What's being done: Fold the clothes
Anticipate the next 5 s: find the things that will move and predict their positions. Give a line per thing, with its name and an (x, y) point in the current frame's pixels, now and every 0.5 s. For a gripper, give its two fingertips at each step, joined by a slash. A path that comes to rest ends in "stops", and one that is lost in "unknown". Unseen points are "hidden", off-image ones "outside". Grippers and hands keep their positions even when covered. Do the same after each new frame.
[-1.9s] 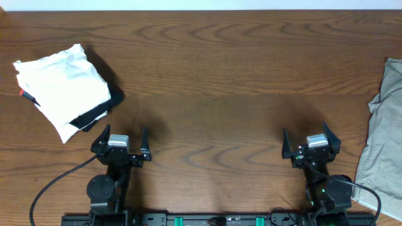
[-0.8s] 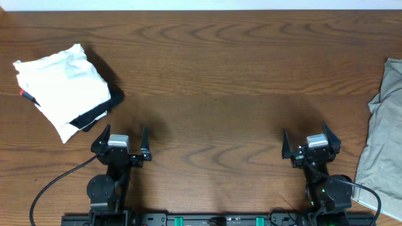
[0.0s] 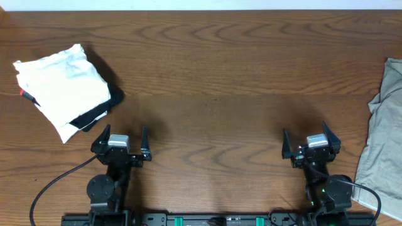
robot's left gripper: (111, 126)/(145, 128) (111, 126)/(145, 128) (111, 126)/(145, 128) (111, 126)/(145, 128) (112, 126)/(145, 128) (112, 127)/(144, 127) (112, 128)/(144, 127) (112, 122)/(143, 117) (105, 113)/(139, 109) stops
robot's right gripper: (285, 129)/(320, 123) (285, 129)/(320, 123) (285, 129)/(320, 123) (285, 129)/(320, 123) (285, 129)/(320, 123) (285, 129)/(320, 123) (285, 130)/(320, 125) (295, 130)/(330, 132) (302, 122)/(338, 128) (375, 154)/(380, 159) (376, 185)/(379, 192)

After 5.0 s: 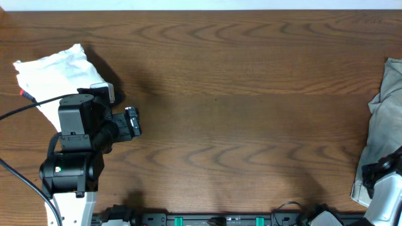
khaki shorts: (388, 138) (388, 138) (388, 137) (373, 129) (362, 124) (353, 122) (344, 120) (342, 116) (330, 105) (315, 96) (308, 98)
robot's left gripper: (108, 114)/(137, 110) (108, 114)/(138, 110) (108, 114)/(138, 110) (108, 114)/(138, 110) (108, 114)/(138, 110) (110, 113)/(142, 110) (165, 106)/(192, 113) (217, 118)/(242, 130) (217, 115)/(243, 127) (210, 110)/(237, 121) (218, 101)/(241, 110)
robot's right gripper: (376, 185)/(379, 192) (378, 178)/(381, 188) (370, 176)/(374, 187) (339, 145)/(345, 154) (278, 115)/(286, 120) (268, 100)/(278, 104) (316, 134)/(331, 144) (323, 147)/(339, 158) (299, 125)/(316, 132) (250, 113)/(265, 116) (256, 110)/(277, 115)

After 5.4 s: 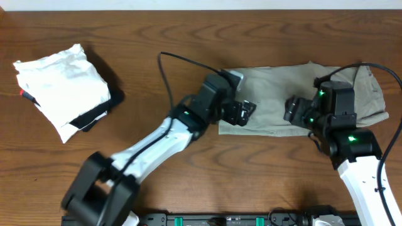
khaki shorts: (301, 100) (301, 100) (282, 101) (271, 101) (263, 100) (263, 101) (263, 101) (264, 104) stops
robot's left gripper: (235, 97)/(257, 107) (239, 112)/(258, 120) (216, 108)/(235, 107) (201, 105)/(218, 100) stops
robot's right gripper: (288, 103)/(311, 110) (292, 111)/(317, 119) (294, 112)/(322, 122) (322, 104)/(343, 115) (341, 112)/(359, 126) (334, 115)/(348, 125) (339, 124)/(339, 125) (350, 138)/(352, 139) (356, 125)/(361, 131) (316, 96)/(323, 101) (323, 126)/(333, 132)

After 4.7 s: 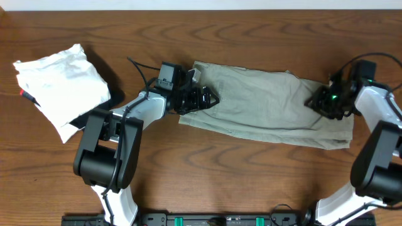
robot's left gripper: (201, 105)/(218, 101) (201, 105)/(218, 101) (201, 105)/(218, 101) (201, 104)/(219, 102) (191, 96)/(213, 96) (166, 88)/(188, 85) (171, 88)/(192, 87) (179, 101)/(198, 98) (191, 115)/(199, 112) (195, 114)/(196, 114) (184, 108)/(185, 107)
robot's right gripper: (305, 106)/(313, 111) (338, 133)/(348, 140) (348, 144)/(359, 154) (349, 128)/(357, 140) (350, 122)/(358, 136) (344, 120)/(353, 134) (354, 110)/(365, 124) (348, 90)/(364, 102) (344, 90)/(360, 101) (343, 91)/(360, 103) (323, 92)/(341, 101)

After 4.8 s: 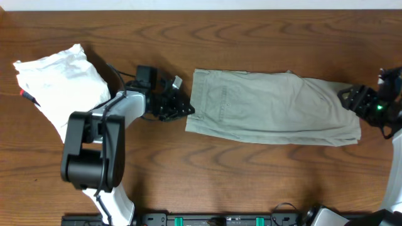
khaki shorts: (271, 107) (251, 108) (251, 108) (251, 108) (251, 107) (251, 105) (245, 105) (219, 106) (217, 106) (223, 106) (230, 108)
robot's left gripper: (193, 110)/(193, 110) (169, 120)/(178, 114) (160, 141)/(179, 123) (181, 137)/(197, 117) (178, 133)/(193, 113) (172, 120)/(179, 112) (168, 112)/(168, 112) (146, 90)/(147, 90) (146, 91)/(146, 91) (153, 82)/(153, 82) (207, 91)/(207, 92)
robot's right gripper: (337, 93)/(353, 103) (311, 94)/(329, 101) (311, 95)/(330, 102) (311, 95)/(330, 102) (311, 95)/(330, 103) (311, 95)/(330, 103) (311, 99)/(331, 106) (302, 106)/(320, 112) (264, 114)/(280, 117) stops

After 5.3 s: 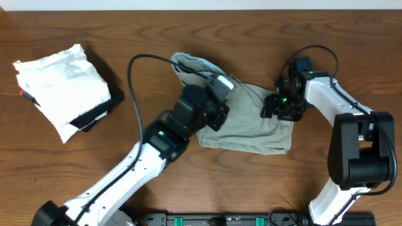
khaki shorts: (237, 109) (242, 111) (245, 112) (250, 117) (256, 123) (262, 128) (268, 133) stops
robot's left gripper: (229, 95)/(230, 96) (251, 106)/(252, 107) (262, 110)/(262, 110) (270, 121)/(270, 121) (273, 124)/(273, 124) (279, 129)/(279, 130) (288, 133)/(296, 155) (243, 104)/(259, 128) (198, 92)/(220, 105) (197, 96)/(219, 108) (197, 96)/(219, 108)
robot's right gripper: (261, 116)/(278, 119) (260, 117)/(278, 119) (260, 119)/(278, 121) (270, 121)/(290, 125) (309, 113)/(329, 123) (309, 114)/(330, 123) (309, 115)/(330, 124) (300, 115)/(322, 122) (283, 114)/(304, 113) (288, 111)/(311, 109) (282, 112)/(304, 108)

